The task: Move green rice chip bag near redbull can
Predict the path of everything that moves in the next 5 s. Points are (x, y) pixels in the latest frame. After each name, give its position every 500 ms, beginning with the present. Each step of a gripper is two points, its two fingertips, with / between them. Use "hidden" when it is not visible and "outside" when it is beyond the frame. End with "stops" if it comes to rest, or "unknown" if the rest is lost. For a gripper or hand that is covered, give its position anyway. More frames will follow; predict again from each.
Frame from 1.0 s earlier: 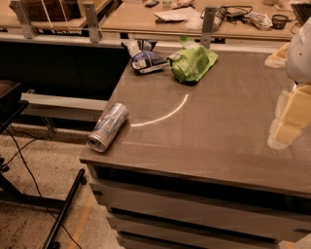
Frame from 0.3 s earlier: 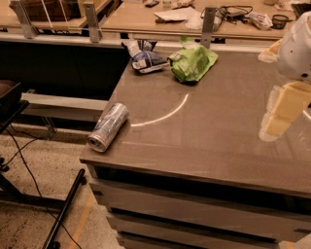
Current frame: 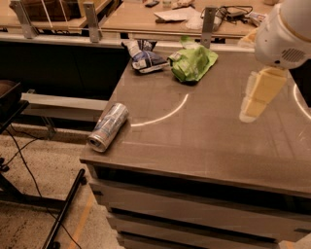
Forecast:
green rice chip bag: (192, 62) (192, 62) (192, 62) (192, 62) (192, 62) (193, 62) (193, 62) (198, 64) (202, 64) (202, 71) (197, 89)
robot gripper: (246, 119)/(239, 44) (222, 93)/(211, 24) (203, 74)/(186, 11) (197, 75)/(181, 18) (195, 75)/(182, 27) (194, 74)/(185, 38) (193, 73)/(189, 49) (200, 69)/(196, 52) (208, 67)/(204, 50) (210, 75)/(207, 57) (206, 95)/(203, 78)

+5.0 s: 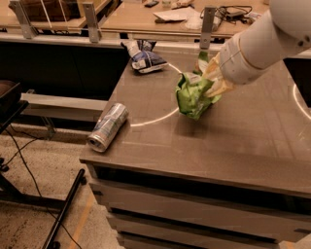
green rice chip bag: (197, 89) (190, 103) (182, 111) (173, 115) (165, 117) (157, 121) (156, 122) stops
robot gripper: (206, 95)/(203, 78) (199, 111)/(194, 96) (191, 120)/(188, 106) (182, 123)/(179, 110) (173, 125)/(170, 112) (165, 128)/(162, 116) (163, 129)/(159, 117) (161, 130)/(158, 118) (159, 129)/(156, 116) (169, 148)/(145, 94) (178, 155)/(147, 73)

